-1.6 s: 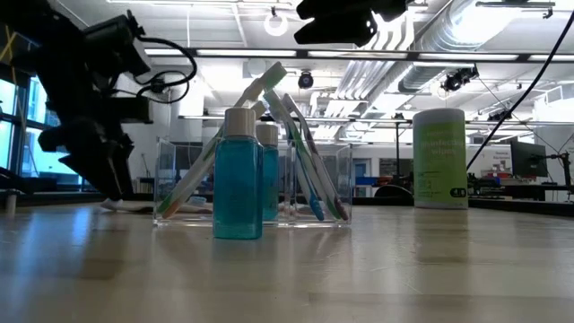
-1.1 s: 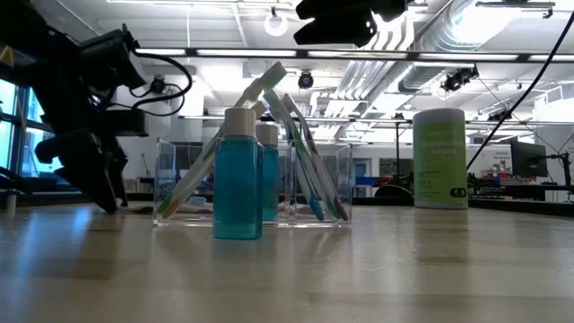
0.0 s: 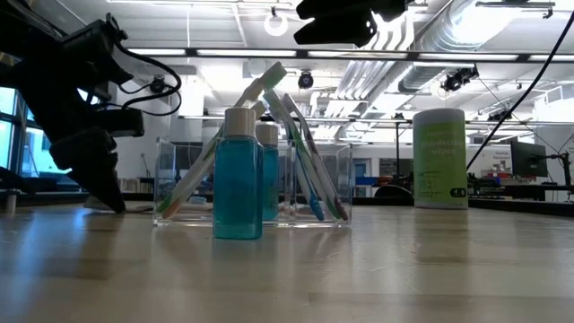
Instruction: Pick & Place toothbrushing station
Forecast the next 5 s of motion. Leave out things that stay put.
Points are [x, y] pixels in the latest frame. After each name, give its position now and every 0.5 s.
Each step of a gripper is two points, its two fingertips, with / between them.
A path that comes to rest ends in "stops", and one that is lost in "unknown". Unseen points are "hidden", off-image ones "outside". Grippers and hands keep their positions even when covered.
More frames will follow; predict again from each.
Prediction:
purple and white toothbrush: [144, 207] [140, 206] [144, 200] [169, 124] [155, 29] hidden hidden hidden [366, 5] [373, 13] [384, 25]
robot's left gripper: [92, 226]/[91, 227] [92, 226]/[92, 226] [123, 202]/[123, 202] [157, 151]/[157, 151] [180, 14]/[180, 14] [222, 6]/[222, 7] [293, 15]/[293, 15] outside [303, 3]/[303, 3] outside outside
robot's right gripper: [297, 17]/[296, 40] [297, 17]/[296, 40] [297, 17]/[296, 40] [297, 17]/[296, 40] [303, 9]/[303, 36] outside outside outside/[330, 16] outside/[325, 27] [340, 35]/[340, 37] [345, 16]/[345, 17]

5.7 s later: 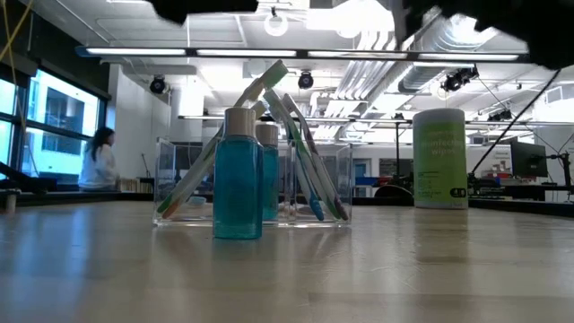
purple and white toothbrush: [398, 7] [325, 61] [307, 66] [305, 107] [298, 128] [295, 145] stops
robot's left gripper: outside/[251, 6] [233, 6]/[242, 15] [234, 21]/[245, 29] [235, 32]/[244, 42] [233, 40]/[243, 50] [225, 34]/[233, 47] [229, 34]/[236, 48] outside/[234, 7] [244, 2]/[254, 29] outside/[234, 14] [202, 63]/[216, 71]
robot's right gripper: outside [310, 37]/[310, 38] [292, 50]/[292, 51] [291, 106]/[290, 107] [293, 116]/[289, 123] [313, 54]/[295, 79] [337, 29]/[316, 56] [330, 34]/[313, 60] [327, 24]/[310, 49] [322, 16]/[306, 40] [323, 14]/[307, 38]

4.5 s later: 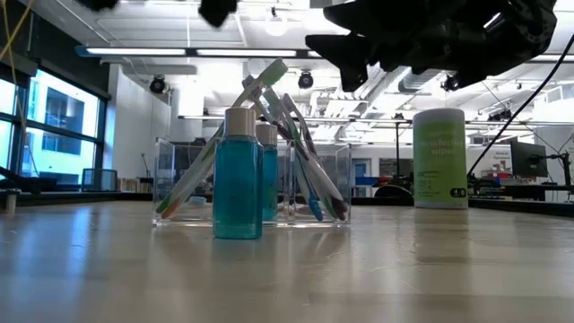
blue and white toothbrush: [231, 205] [231, 205] [231, 205] [231, 205] [231, 205] [231, 205] [231, 205] [230, 205] [222, 201] [213, 136] [198, 54]
robot's left gripper: outside/[234, 14] [202, 63]/[216, 71] [207, 65]/[218, 68] [214, 137]/[216, 129] [213, 165]/[219, 159] [211, 170]/[221, 160] [198, 193]/[209, 193] [187, 222]/[199, 227] [189, 220]/[190, 220] [199, 143]/[199, 143] [191, 62]/[191, 62]
robot's right gripper: [322, 16]/[306, 40] [323, 14]/[307, 38] [322, 22]/[307, 45] [322, 22]/[307, 45] [322, 27]/[307, 50] [322, 28]/[307, 51] [322, 29]/[307, 51] [322, 28]/[307, 51] [323, 29]/[307, 52] [324, 37]/[308, 59] [329, 8]/[311, 35]

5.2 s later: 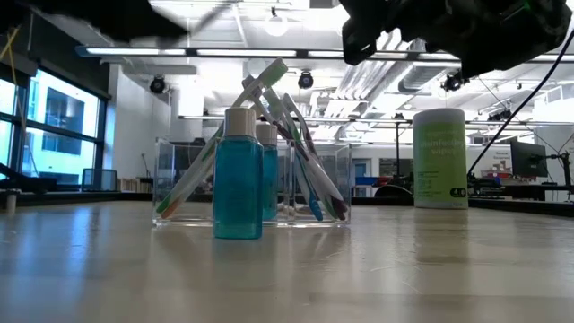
blue and white toothbrush: [190, 28] hidden hidden hidden hidden [394, 27] [383, 47] [387, 31] [389, 23] [391, 21] [389, 17]
robot's left gripper: [189, 29]/[189, 29] outside outside outside outside outside outside outside outside outside outside
robot's right gripper: outside outside outside outside outside outside [337, 14]/[336, 17] [350, 4]/[350, 6] outside outside outside

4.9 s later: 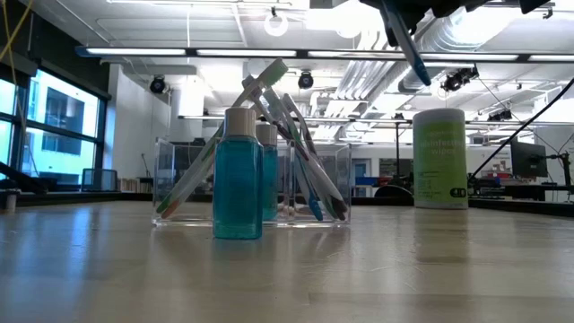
blue and white toothbrush: [393, 20] [373, 6] [345, 2] [331, 2] [316, 27] [311, 79] [328, 107] [330, 121] [325, 137] [324, 143] [324, 143]
robot's left gripper: outside outside outside [197, 6]/[202, 6] [206, 33]/[205, 26] [205, 49]/[204, 36] [203, 51]/[201, 37] [203, 53]/[201, 37] [203, 54]/[201, 38] [201, 53]/[199, 37] [201, 58]/[198, 42]
robot's right gripper: outside outside outside outside outside [285, 57]/[285, 58] [306, 95]/[306, 96] [311, 117]/[311, 119] [311, 118]/[313, 125] [327, 65]/[325, 76] [374, 137]/[377, 140]

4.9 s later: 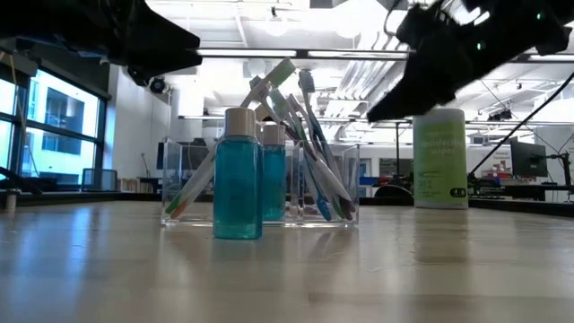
green and white toothbrush: [303, 208] [303, 208] [303, 208] [303, 208] [303, 208] [303, 208] [302, 186] [300, 150] [298, 108] [300, 49] [310, 32]
robot's left gripper: [201, 57]/[199, 41] [201, 58]/[198, 42] [201, 61]/[199, 46] [203, 65]/[203, 51] [203, 65]/[203, 51] [203, 66]/[203, 51] [202, 65]/[202, 49] [201, 64]/[200, 48] [204, 44]/[200, 27] outside outside
robot's right gripper: [366, 115]/[367, 120] [353, 196]/[358, 190] [325, 217]/[335, 211] [319, 209]/[329, 205] [317, 207]/[326, 203] [322, 209]/[322, 209] [320, 207]/[320, 207] [320, 171]/[320, 171] [324, 117]/[325, 117] [334, 62]/[334, 62] [345, 41]/[345, 42]

